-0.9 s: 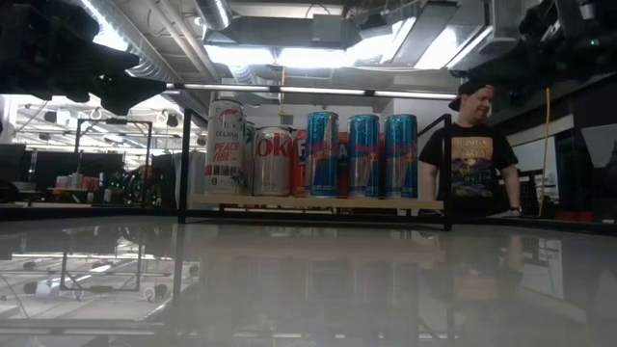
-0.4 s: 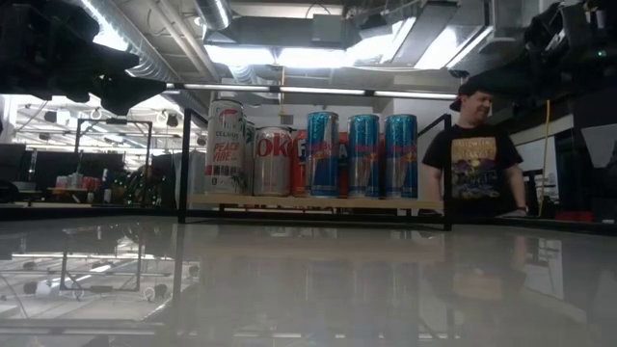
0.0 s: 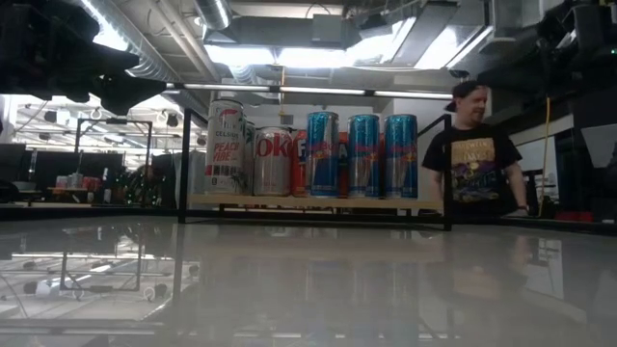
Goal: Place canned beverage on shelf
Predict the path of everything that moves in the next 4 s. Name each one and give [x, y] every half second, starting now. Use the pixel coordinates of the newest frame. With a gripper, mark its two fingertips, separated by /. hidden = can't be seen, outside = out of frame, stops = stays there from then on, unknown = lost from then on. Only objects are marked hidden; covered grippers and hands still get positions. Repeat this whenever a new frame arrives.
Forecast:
right gripper: [476, 76]/[477, 81] [487, 83]/[488, 88] stops

